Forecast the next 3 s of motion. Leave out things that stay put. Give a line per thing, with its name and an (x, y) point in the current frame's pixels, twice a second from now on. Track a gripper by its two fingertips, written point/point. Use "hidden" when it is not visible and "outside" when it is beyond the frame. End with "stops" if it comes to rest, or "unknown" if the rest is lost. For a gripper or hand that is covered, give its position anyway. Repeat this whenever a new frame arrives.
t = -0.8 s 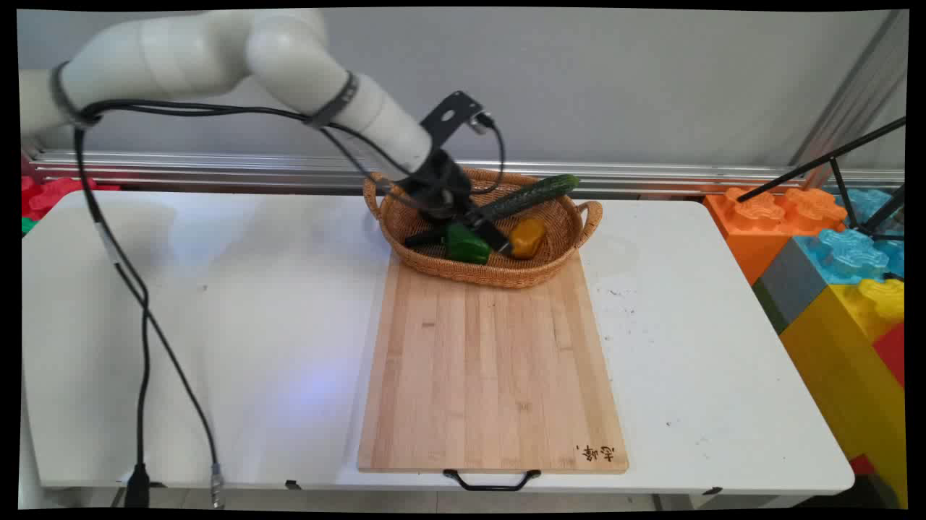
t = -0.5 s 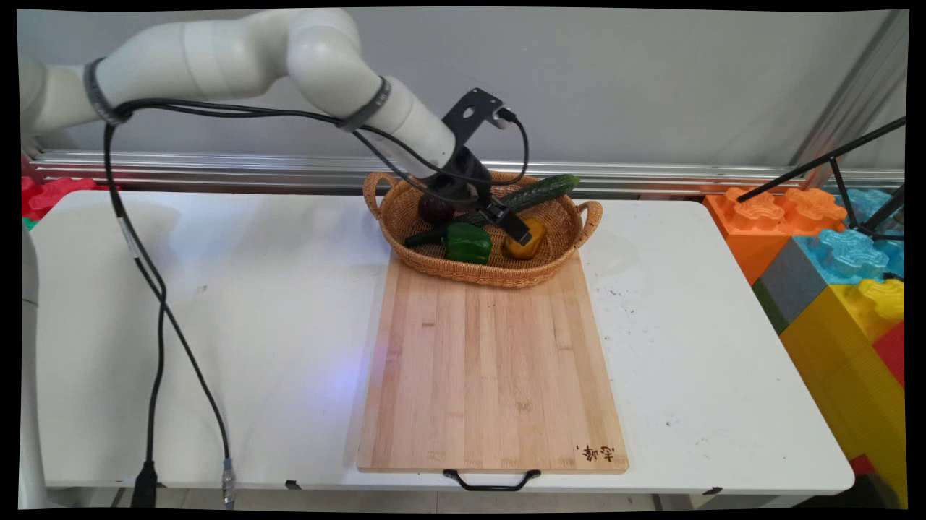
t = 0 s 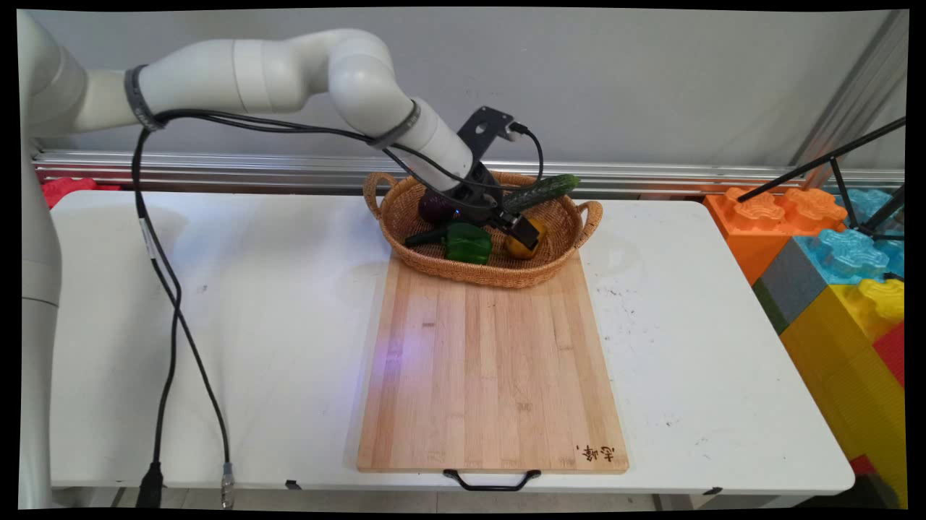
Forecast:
yellow potato: (525, 238) (525, 239) (527, 240) (526, 228) (517, 202) (488, 252) (460, 301)
robot gripper: (534, 244)/(518, 222) (541, 249)/(521, 226) (543, 247)/(525, 230) (539, 238)/(523, 219) (528, 217)/(511, 194) (491, 270)/(480, 239) (455, 324)/(449, 285)

